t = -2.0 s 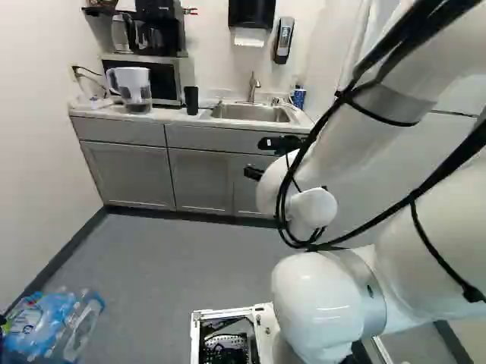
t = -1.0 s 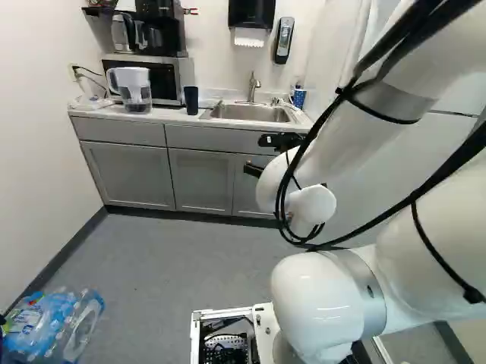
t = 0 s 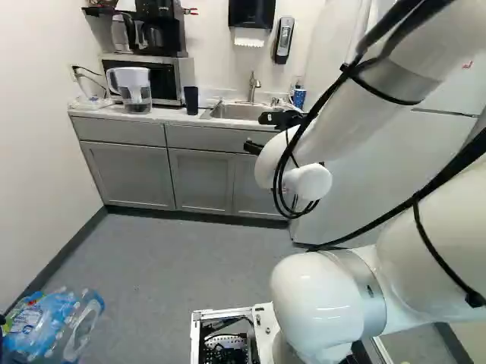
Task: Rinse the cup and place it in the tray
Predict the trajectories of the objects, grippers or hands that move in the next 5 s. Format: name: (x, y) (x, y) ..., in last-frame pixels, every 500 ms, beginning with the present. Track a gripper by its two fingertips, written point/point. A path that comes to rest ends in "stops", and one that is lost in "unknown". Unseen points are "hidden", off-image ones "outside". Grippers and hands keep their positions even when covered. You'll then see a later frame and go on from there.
black two-finger gripper: (248, 142)/(294, 147) (248, 132)/(293, 137) (248, 122)/(293, 127) (248, 115)/(293, 119) (248, 108)/(293, 113) (248, 103)/(293, 107) (248, 97)/(293, 101) (249, 91)/(294, 95) (250, 84)/(294, 88) (250, 75)/(295, 79) (251, 72)/(295, 76)

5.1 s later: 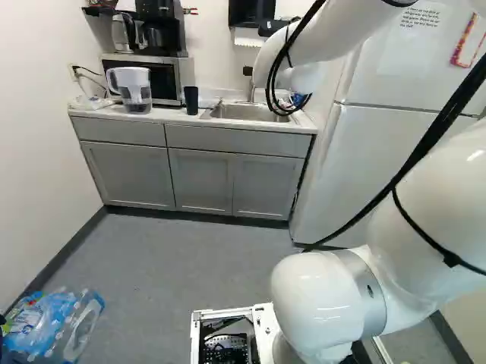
metal faucet handle: (253, 77) (253, 77) (252, 78) (252, 78) (252, 79) hidden hidden hidden hidden hidden (307, 90)

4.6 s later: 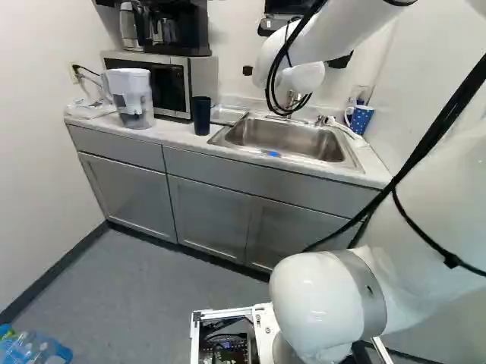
black two-finger gripper: (251, 72)/(295, 76) (251, 72)/(295, 76) (251, 72)/(295, 76) (251, 72)/(295, 76) (252, 72)/(296, 76) (257, 72)/(299, 76) (263, 73)/(303, 77) (269, 76)/(307, 80) (273, 78)/(311, 83) (278, 81)/(314, 85) (279, 82)/(315, 87)

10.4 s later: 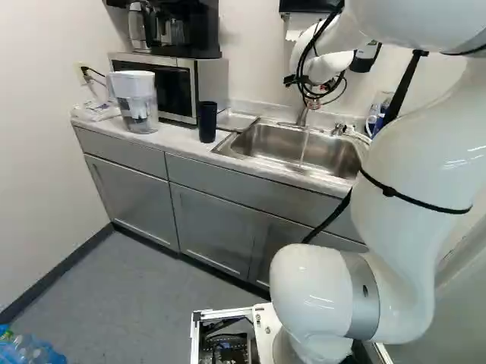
black two-finger gripper: (287, 85)/(322, 92) (290, 91)/(325, 99) (292, 100)/(328, 107) (293, 108)/(331, 116) (295, 116)/(333, 125) (296, 120)/(335, 128) (295, 120)/(334, 128) (286, 121)/(324, 128) (274, 118)/(312, 124) (261, 108)/(298, 114) (249, 98)/(286, 102)

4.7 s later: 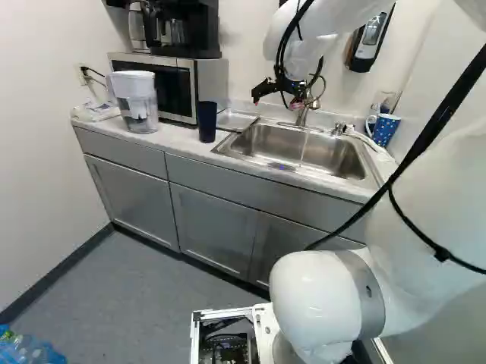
black two-finger gripper: (256, 104)/(293, 108) (244, 93)/(281, 98) (231, 89)/(267, 93) (218, 88)/(254, 92) (205, 87)/(242, 90) (195, 88)/(233, 91) (192, 93)/(230, 97) (191, 98)/(228, 102) (190, 103)/(226, 107) (189, 107)/(224, 112) (189, 110)/(223, 115)

